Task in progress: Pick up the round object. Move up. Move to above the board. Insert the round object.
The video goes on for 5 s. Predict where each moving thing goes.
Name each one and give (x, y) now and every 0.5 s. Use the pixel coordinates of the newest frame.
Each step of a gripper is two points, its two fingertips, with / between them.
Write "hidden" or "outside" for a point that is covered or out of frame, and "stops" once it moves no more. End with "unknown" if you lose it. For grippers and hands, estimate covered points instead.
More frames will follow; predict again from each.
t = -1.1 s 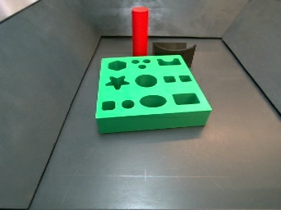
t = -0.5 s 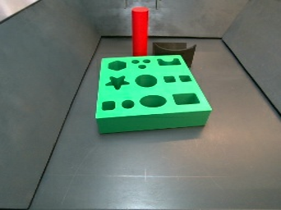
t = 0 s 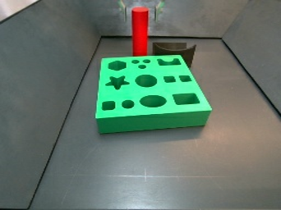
red cylinder: (140, 35) (141, 35) (141, 34) (139, 25) (137, 16) (134, 8) (129, 4) (124, 1) (126, 0) (130, 0) (144, 14)
gripper: (155, 22)/(128, 22) (148, 27)/(136, 27) (149, 26)/(137, 26) (148, 25)/(136, 25) (148, 9)/(135, 9) outside outside outside outside outside outside

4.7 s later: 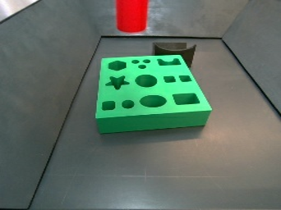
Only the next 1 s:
red cylinder: (132, 0) (152, 23) (150, 39)
gripper: outside (167, 4)/(145, 2) (160, 34)/(142, 32)

